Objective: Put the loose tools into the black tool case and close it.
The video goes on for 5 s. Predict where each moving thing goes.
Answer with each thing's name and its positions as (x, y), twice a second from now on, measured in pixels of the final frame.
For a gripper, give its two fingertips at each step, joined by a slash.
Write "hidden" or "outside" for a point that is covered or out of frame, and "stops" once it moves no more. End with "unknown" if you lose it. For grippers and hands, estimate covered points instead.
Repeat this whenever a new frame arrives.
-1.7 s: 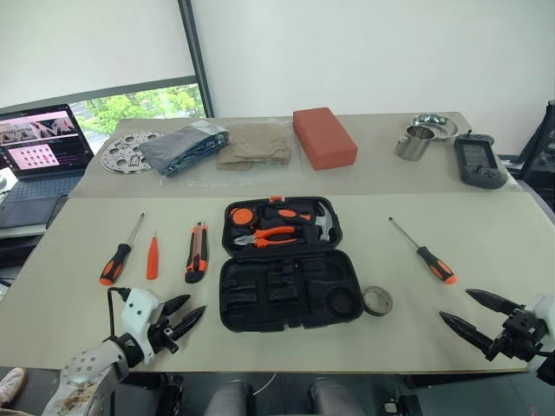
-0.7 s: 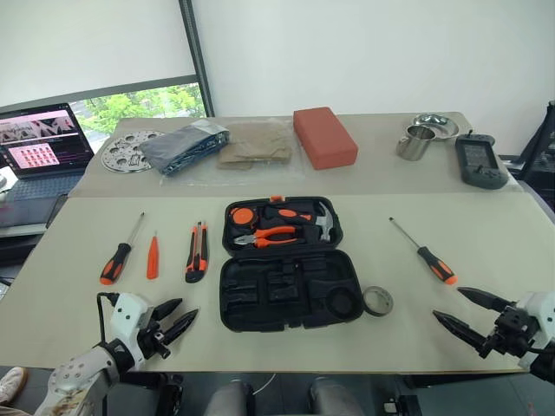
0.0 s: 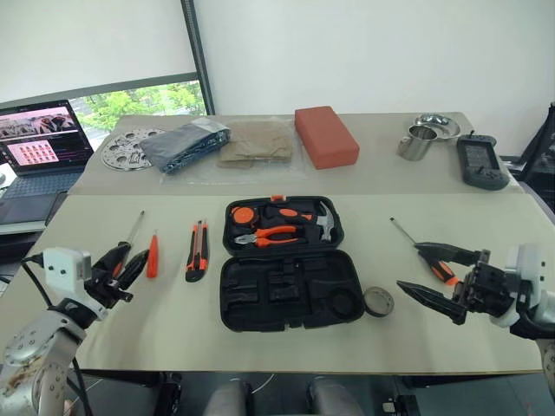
black and orange screwdriver: (121, 253) (120, 251) (120, 250) (117, 234) (208, 241) (275, 261) (278, 262) (272, 255) stops
black tool case: (289, 267) (289, 267) (289, 267) (289, 267) (289, 267) (291, 265) (291, 261) (288, 256) stops
left gripper: (130, 244)/(149, 250) (123, 250)/(138, 254) (115, 255)/(127, 257) (113, 242)/(125, 244) (196, 243)/(200, 253) (257, 257)/(256, 271) (264, 251)/(261, 266) (264, 232)/(261, 249) (270, 223)/(267, 237) (281, 232)/(280, 237) (282, 245)/(280, 250)
right gripper: (414, 245)/(396, 282) (400, 244)/(386, 282) (387, 242)/(375, 283) (387, 241)/(376, 283) (409, 247)/(393, 287) (428, 250)/(407, 288) (431, 248)/(409, 287) (431, 246)/(408, 285) (428, 244)/(406, 283) (425, 247)/(402, 285) (428, 255)/(403, 290)

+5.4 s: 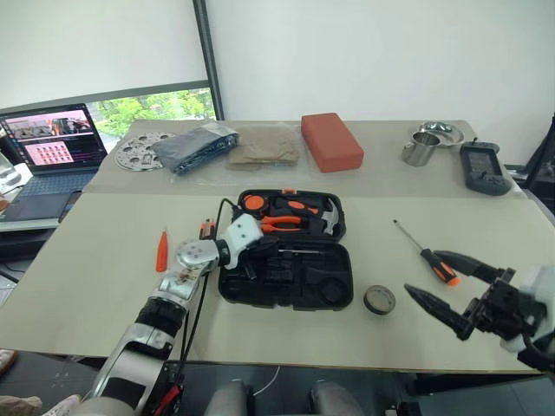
black and orange screwdriver: (428, 256) (432, 257) (435, 259) (401, 255) (341, 255) (303, 257) (305, 258) (303, 260) stops
left gripper: (279, 244)/(277, 249) (267, 227)/(267, 248) (255, 233)/(258, 272) (241, 237)/(246, 279) (222, 239)/(230, 280) (210, 241)/(221, 281) (214, 239)/(223, 279) (212, 237)/(222, 278) (213, 239)/(223, 279) (212, 239)/(221, 279) (203, 237)/(217, 271)
right gripper: (434, 252)/(404, 285) (447, 250)/(422, 269) (452, 261)/(436, 271) (416, 257)/(406, 268) (355, 254)/(352, 267) (315, 248)/(315, 267) (308, 228)/(305, 245) (300, 247)/(300, 253) (298, 254)/(297, 260) (298, 255)/(297, 261) (299, 245)/(297, 252)

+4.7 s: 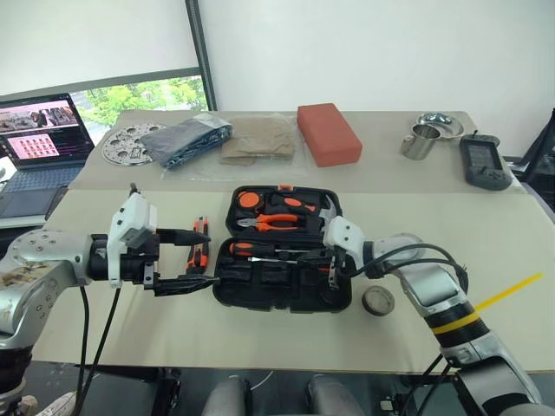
orange voltage tester pen: hidden (159, 250) (159, 250) (159, 250) (159, 250) (165, 248) (175, 228) (222, 224) (257, 249) (258, 257) (259, 265)
left gripper: (211, 239)/(220, 279) (199, 235)/(215, 266) (124, 236)/(159, 244) (134, 244)/(168, 247) (144, 252)/(177, 251) (156, 251)/(177, 251) (170, 227)/(183, 231) (213, 220)/(218, 229) (253, 242)/(247, 255) (254, 249)/(248, 263) (255, 256)/(249, 271)
right gripper: (298, 256)/(297, 262) (299, 238)/(297, 245) (320, 227)/(317, 255) (357, 222)/(354, 256) (393, 217)/(392, 256) (408, 213)/(409, 253) (416, 213)/(418, 253) (422, 220)/(425, 260) (426, 229)/(429, 269) (426, 231)/(430, 272) (427, 234)/(430, 274)

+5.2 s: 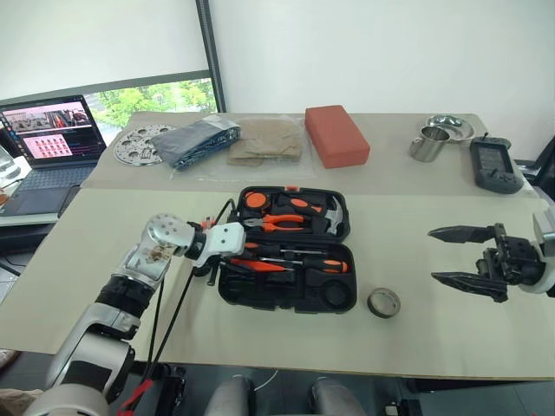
left gripper: (255, 257)/(250, 272) (256, 256)/(250, 276) (256, 255)/(250, 280) (264, 237)/(259, 253) (270, 232)/(268, 242) (268, 250)/(265, 256) (266, 263)/(264, 267) (268, 263)/(265, 268) (266, 267)/(264, 271) (253, 259)/(255, 263) (197, 229)/(219, 234)

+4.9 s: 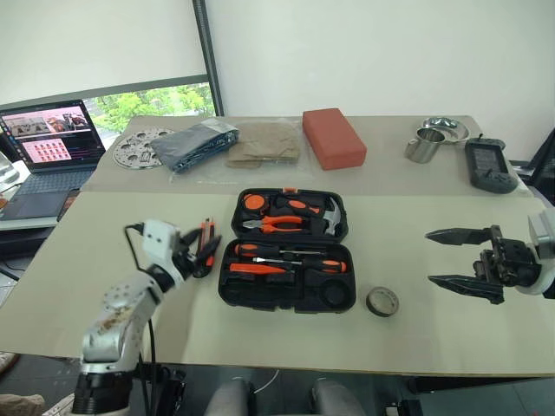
orange and black utility knife: (199, 251) (199, 251) (200, 251) (203, 250) (200, 250) (235, 223) (261, 273) (271, 291) (275, 293) stops
left gripper: (202, 229)/(221, 236) (182, 233)/(215, 233) (192, 249)/(222, 249) (195, 249)/(222, 248) (194, 249)/(212, 251) (229, 219)/(240, 235) (254, 266)/(255, 286) (264, 282)/(261, 301) (271, 277)/(267, 302) (284, 258)/(280, 292) (288, 276)/(285, 289)
right gripper: (425, 236)/(428, 277) (419, 233)/(422, 274) (421, 228)/(423, 270) (425, 217)/(424, 259) (428, 217)/(425, 258) (430, 219)/(426, 260) (433, 222)/(429, 265) stops

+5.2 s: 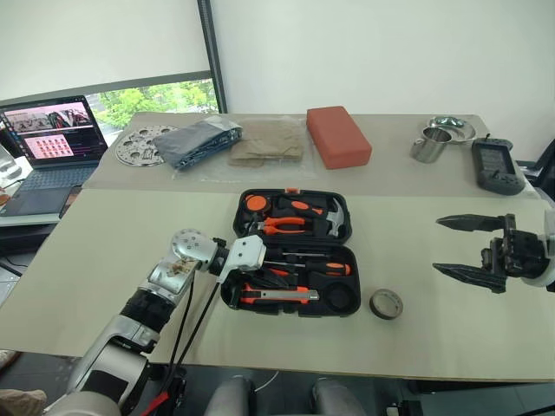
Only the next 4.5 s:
roll of tape: (381, 302) (381, 302) (381, 302) (381, 302) (382, 302) (379, 290) (356, 286) (334, 292) stops
left gripper: (290, 283)/(287, 288) (290, 281)/(287, 287) (283, 271)/(279, 281) (258, 250)/(253, 284) (243, 254)/(231, 302) (231, 249)/(219, 298) (222, 248)/(214, 299) (214, 244)/(212, 293) (204, 227)/(211, 258) (199, 216)/(212, 227)
right gripper: (436, 221)/(433, 264) (435, 228)/(433, 271) (421, 254)/(425, 300) (390, 296)/(400, 343) (382, 301)/(388, 335) (377, 296)/(378, 305) (353, 291)/(355, 300) (332, 281)/(337, 306) (341, 247)/(340, 282) (358, 224)/(343, 240)

